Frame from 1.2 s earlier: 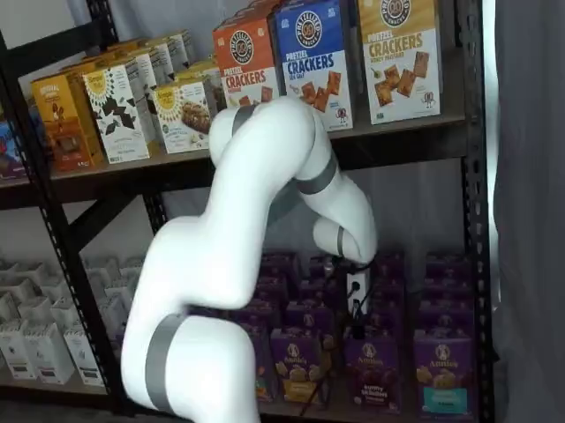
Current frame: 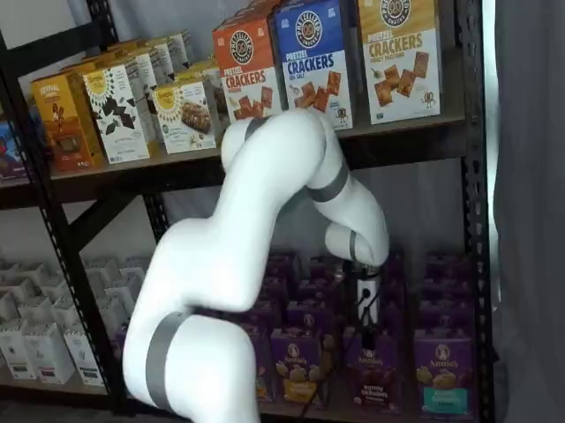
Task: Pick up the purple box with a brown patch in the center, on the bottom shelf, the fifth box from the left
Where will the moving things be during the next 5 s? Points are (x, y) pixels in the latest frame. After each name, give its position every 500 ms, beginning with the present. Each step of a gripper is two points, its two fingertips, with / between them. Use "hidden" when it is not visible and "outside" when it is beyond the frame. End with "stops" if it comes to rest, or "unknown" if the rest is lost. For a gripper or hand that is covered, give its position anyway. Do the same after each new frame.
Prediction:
purple box with brown patch: (373, 371) (373, 371) (373, 371) (373, 371) (373, 371) (372, 371) (371, 372) (369, 373) (363, 373) (353, 378) (338, 384)
gripper: (368, 344)/(371, 318) (373, 355)/(376, 328) (371, 358)/(374, 332) (370, 356)/(373, 332) (370, 355)/(372, 338) (369, 353)/(371, 340) (368, 352)/(369, 342) (367, 353)/(368, 343) (361, 351)/(362, 342) (352, 358)/(353, 348) (336, 364)/(338, 354)

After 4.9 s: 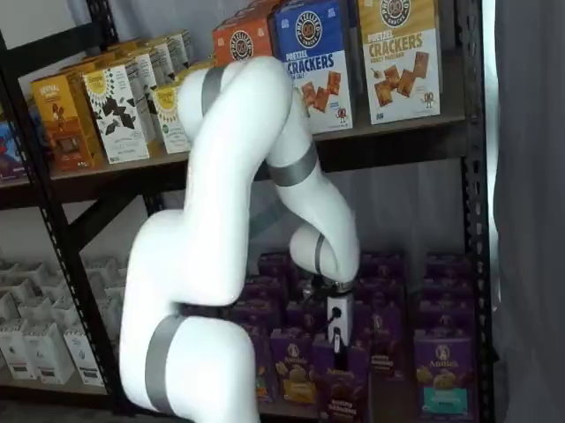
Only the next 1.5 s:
purple box with brown patch: (342, 384) (325, 384) (309, 384) (292, 384)
gripper: (341, 364)/(342, 354) (321, 367)/(324, 357) (302, 364)/(305, 355) (291, 360)/(295, 350)

